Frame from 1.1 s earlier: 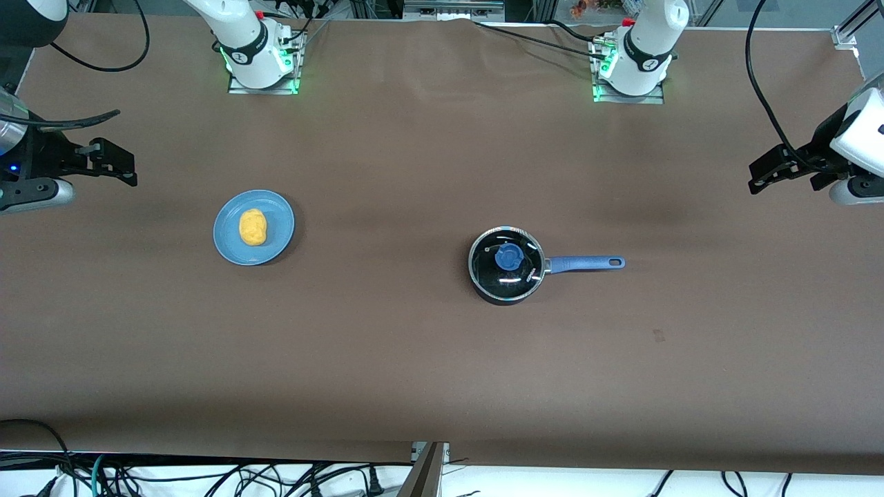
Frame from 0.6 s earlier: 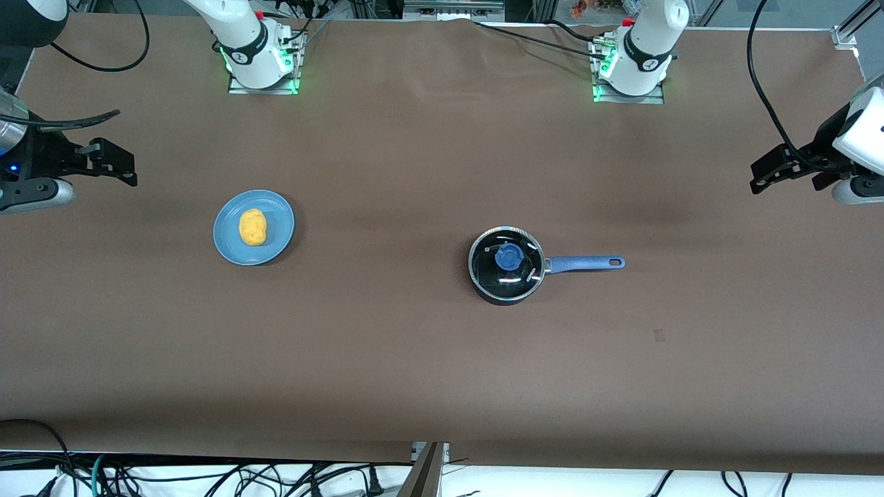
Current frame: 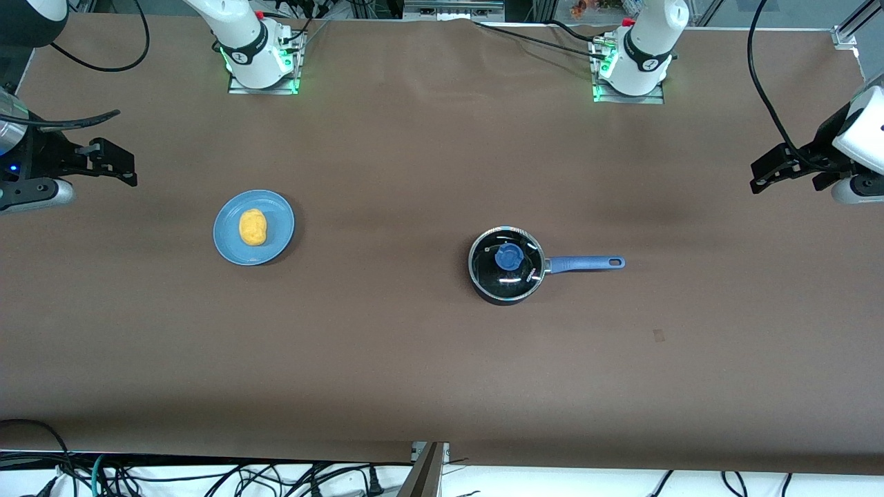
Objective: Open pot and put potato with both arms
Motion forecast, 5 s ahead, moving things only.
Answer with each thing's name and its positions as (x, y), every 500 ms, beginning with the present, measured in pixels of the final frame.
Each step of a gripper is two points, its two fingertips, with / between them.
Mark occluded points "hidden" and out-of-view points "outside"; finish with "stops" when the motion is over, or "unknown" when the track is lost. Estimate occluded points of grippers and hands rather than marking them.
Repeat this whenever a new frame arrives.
glass lid with blue knob: (506, 264) (506, 264) (506, 264) (506, 264) (506, 264) (506, 264) (506, 264) (506, 264) (506, 264) (506, 264) (540, 254)
robot's left gripper: (754, 188)/(813, 184) (755, 188)/(813, 184) (758, 187)/(817, 184) (736, 201)/(791, 199) (577, 218)/(623, 220) (497, 236)/(538, 239) (489, 251)/(529, 254) (486, 258)/(525, 262) (494, 262)/(519, 264) (495, 261)/(521, 264) (526, 253)/(553, 258)
robot's right gripper: (74, 191)/(133, 182) (74, 191)/(133, 182) (74, 191)/(133, 182) (74, 191)/(133, 182) (77, 193)/(135, 184) (129, 216)/(179, 206) (204, 247)/(246, 239) (223, 235)/(260, 228) (227, 237)/(263, 231) (234, 234)/(264, 230) (239, 234)/(260, 232)

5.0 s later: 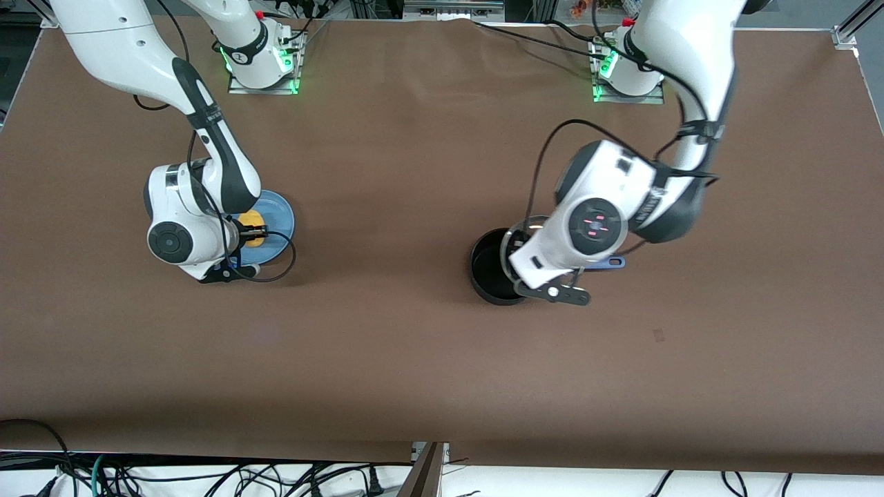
yellow potato: (251, 228) (291, 229) (403, 220) (466, 236) (488, 248) (495, 259) (499, 270) (506, 261) (487, 269) stops
glass lid with blue knob: (540, 254) (638, 260) (721, 252) (699, 254) (705, 261) stops
robot's left gripper: (526, 253)/(553, 258) (635, 257)/(663, 268) (715, 248)/(742, 259) (693, 250)/(715, 260) (705, 255)/(738, 269) (723, 256)/(762, 271) (734, 209)/(782, 221) (733, 194)/(786, 205) (737, 187)/(794, 194) (744, 186)/(797, 190) (744, 176)/(799, 182)
robot's right gripper: (239, 234)/(260, 232) (273, 234)/(298, 234) (392, 211)/(417, 214) (456, 233)/(480, 235) (480, 248)/(503, 249) (491, 249)/(512, 250) (484, 252)/(520, 252) (444, 253)/(485, 252) (386, 266)/(429, 260) (323, 276)/(367, 268) (201, 237)/(254, 234)

